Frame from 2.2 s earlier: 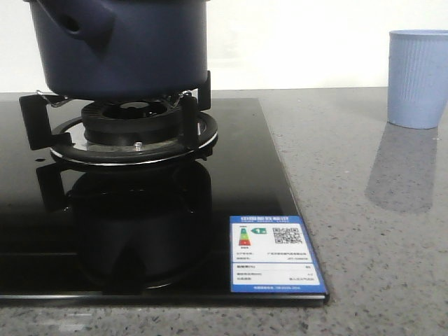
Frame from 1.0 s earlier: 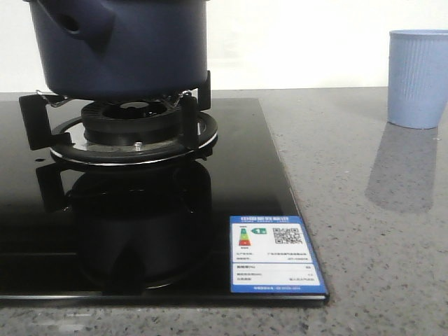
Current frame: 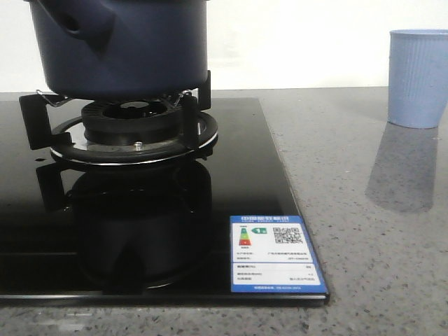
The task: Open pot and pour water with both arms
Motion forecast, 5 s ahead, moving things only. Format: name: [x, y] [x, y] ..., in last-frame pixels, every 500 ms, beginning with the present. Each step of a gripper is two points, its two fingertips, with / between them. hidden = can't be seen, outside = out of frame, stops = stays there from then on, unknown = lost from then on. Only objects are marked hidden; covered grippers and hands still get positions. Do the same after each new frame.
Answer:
right gripper: outside outside outside outside outside outside outside outside [445, 71]/[447, 67] [413, 66]/[445, 62] [403, 67]/[441, 62]

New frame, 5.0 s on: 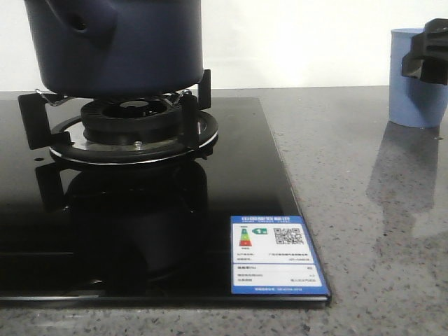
light blue ribbed cup: [422, 78] [420, 76] [417, 74] [415, 71] [413, 48] [375, 12] [305, 2] [261, 1] hidden hidden hidden
right gripper: [403, 67]/[441, 62] [387, 66]/[424, 62] [384, 65]/[423, 61] [381, 64]/[421, 60] [380, 38]/[421, 36] outside outside outside [238, 6]/[221, 0] [249, 6]/[254, 0] outside

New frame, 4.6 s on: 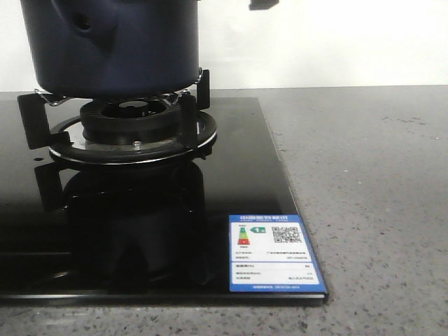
light blue ribbed cup: hidden hidden hidden hidden [441, 1] [428, 37] [387, 60] [371, 67] [363, 73] [362, 80] [374, 82]
right gripper: [252, 6]/[262, 0] outside outside outside outside [394, 39]/[428, 36] [359, 58]/[393, 54] [344, 66]/[377, 62] [337, 69]/[371, 65] [336, 71]/[374, 69] [357, 72]/[403, 76]

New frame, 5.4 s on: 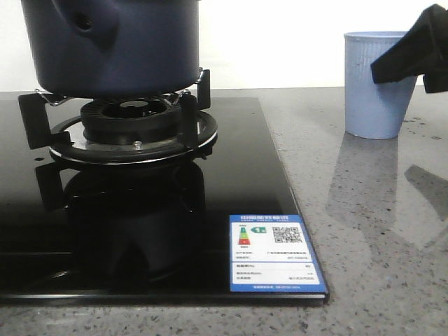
right gripper: [373, 74]/[426, 83] [389, 91]/[437, 112] outside outside outside outside outside outside outside outside outside

